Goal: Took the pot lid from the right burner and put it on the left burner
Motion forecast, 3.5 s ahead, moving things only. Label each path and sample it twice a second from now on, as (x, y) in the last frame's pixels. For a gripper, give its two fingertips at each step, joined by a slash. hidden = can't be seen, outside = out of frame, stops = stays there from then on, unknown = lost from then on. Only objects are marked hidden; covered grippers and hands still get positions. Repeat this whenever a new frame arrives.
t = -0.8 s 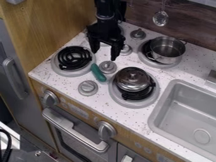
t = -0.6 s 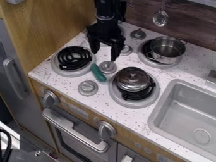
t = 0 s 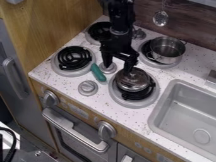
silver pot lid: (133, 79) (133, 79) (132, 80) (131, 80) (126, 80) (107, 73) (89, 65) (70, 57)
black robot gripper: (107, 67)/(126, 75) (119, 73)/(137, 80) (128, 77)/(141, 82) (130, 77)/(136, 80) (125, 75)/(129, 78) (106, 68)/(110, 70) (87, 60)/(92, 63) (68, 53)/(73, 55)

